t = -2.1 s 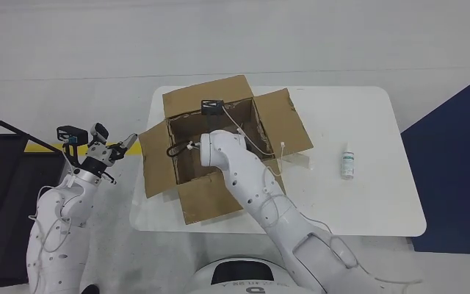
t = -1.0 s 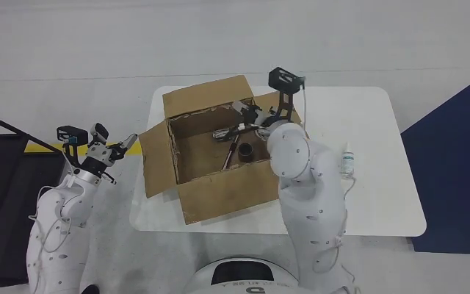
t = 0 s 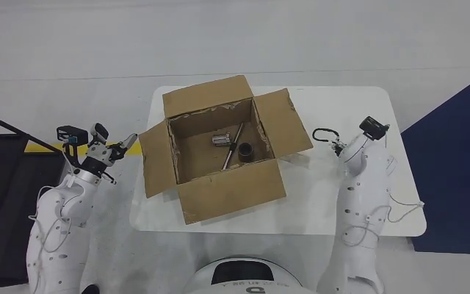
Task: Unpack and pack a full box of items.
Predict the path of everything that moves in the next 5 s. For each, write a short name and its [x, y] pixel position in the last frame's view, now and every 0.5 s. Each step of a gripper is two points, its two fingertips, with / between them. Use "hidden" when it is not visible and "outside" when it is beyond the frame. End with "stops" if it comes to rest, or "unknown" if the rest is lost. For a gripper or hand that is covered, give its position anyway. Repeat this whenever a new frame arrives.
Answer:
small white bottle: hidden hidden hidden [349, 130] [314, 102] [289, 99] hidden hidden hidden [212, 157] [213, 157]
robot's right gripper: [332, 143]/[366, 167] [340, 153]/[357, 165] [340, 159]/[355, 169] [350, 144]/[356, 151] [308, 99]/[310, 106] [286, 97]/[289, 103] [230, 114]/[238, 115] [212, 147]/[221, 144] [206, 154]/[219, 148] [195, 130]/[239, 119] [282, 103]/[310, 122]

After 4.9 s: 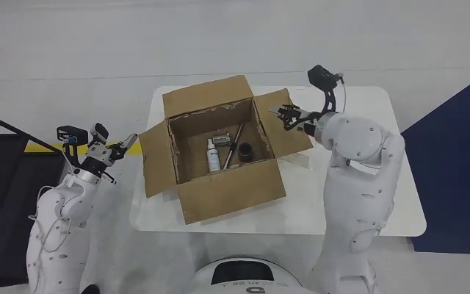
robot's left gripper: [100, 125]/[137, 136] [100, 125]/[137, 136] [100, 125]/[137, 136] [100, 125]/[137, 136] [96, 128]/[134, 137] [90, 144]/[129, 155] [125, 143]/[158, 164] [127, 131]/[153, 152] [151, 126]/[180, 149] [157, 128]/[186, 151] [154, 124]/[187, 146]
robot's right gripper: [264, 105]/[299, 118] [296, 110]/[313, 132] [316, 102]/[302, 124] [256, 108]/[261, 123] [211, 113]/[237, 127] [215, 107]/[242, 126] [217, 105]/[243, 124] [223, 108]/[246, 128] [239, 109]/[259, 125] [243, 113]/[267, 125] [243, 114]/[270, 125]

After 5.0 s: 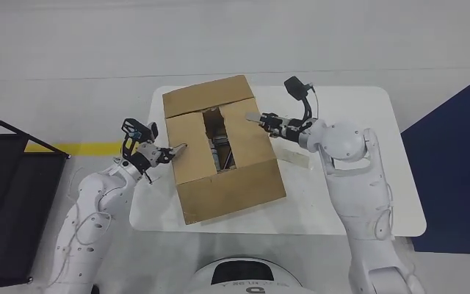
cardboard box: [222, 148] [222, 148] [222, 148] [229, 150] [245, 154] [248, 154] [248, 154] [248, 154] [248, 154] [250, 163] [250, 165]
clear tape strip: [294, 158] [294, 158] [294, 158] [300, 159] [314, 162] hidden hidden hidden hidden hidden hidden
robot's left gripper: [154, 124]/[187, 146] [130, 115]/[160, 118] [158, 117]/[165, 108] [173, 117]/[182, 107] [188, 117]/[200, 116] [190, 111]/[196, 115] [158, 110]/[175, 110] [157, 110]/[184, 113] [171, 108]/[201, 112] [181, 97]/[207, 109] [178, 113]/[205, 132]
robot's right gripper: [243, 114]/[270, 125] [246, 116]/[273, 127] [248, 118]/[276, 130] [246, 116]/[276, 129] [245, 115]/[275, 129] [253, 115]/[282, 127] stops

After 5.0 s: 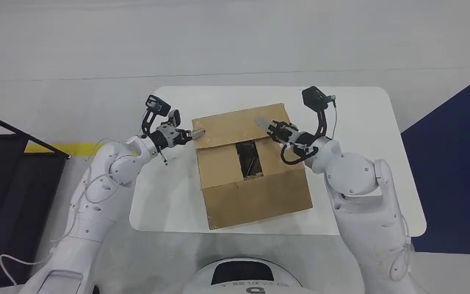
cardboard box: [250, 165] [250, 165] [250, 165] [248, 161] [246, 156] [244, 151] stops
robot's left gripper: [178, 113]/[205, 132] [177, 116]/[205, 134] [177, 116]/[206, 134] [177, 116]/[206, 134] [177, 116]/[206, 134] [177, 116]/[206, 134] [177, 116]/[206, 134] [177, 116]/[206, 134] [144, 109]/[174, 123] [166, 115]/[198, 138] [180, 113]/[210, 139]
robot's right gripper: [253, 118]/[283, 128] [251, 121]/[280, 130] [296, 143]/[314, 151] [300, 170]/[326, 178] [293, 177]/[298, 187] [303, 153]/[297, 173] [305, 153]/[303, 173] [280, 136]/[277, 157] [262, 123]/[265, 143] [255, 117]/[267, 136] [284, 107]/[283, 126]

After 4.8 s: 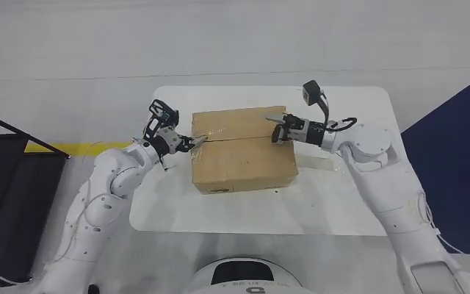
clear tape strip: [316, 162] [316, 162] [316, 162] [316, 162] [314, 160] [313, 158] [312, 150] [313, 132] [313, 126] [311, 152] [308, 154]
robot's right gripper: [263, 112]/[271, 131] [325, 100]/[309, 120] [330, 99]/[314, 119] [334, 99]/[343, 112] [306, 142]/[334, 136] [290, 162]/[323, 145] [285, 148]/[312, 136] [287, 133]/[316, 127] [320, 123]/[343, 124] [313, 135]/[343, 133] [297, 167]/[326, 148]

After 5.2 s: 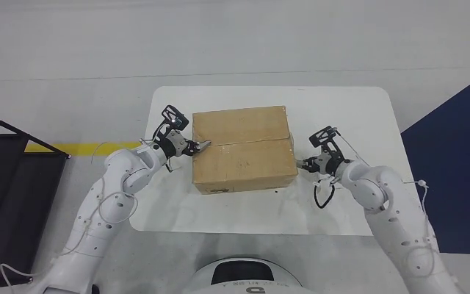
clear tape strip: [306, 154] [308, 131] [310, 123] [298, 127] [272, 138] [270, 148] [270, 151] stops
robot's right gripper: [289, 163]/[319, 144] [284, 133]/[314, 125] [291, 125]/[317, 120] [281, 127]/[323, 118] [240, 133]/[284, 117] [227, 117]/[276, 100] [258, 110]/[307, 98] [281, 133]/[324, 123] [274, 126]/[303, 122] [270, 132]/[297, 136] [265, 127]/[288, 129]

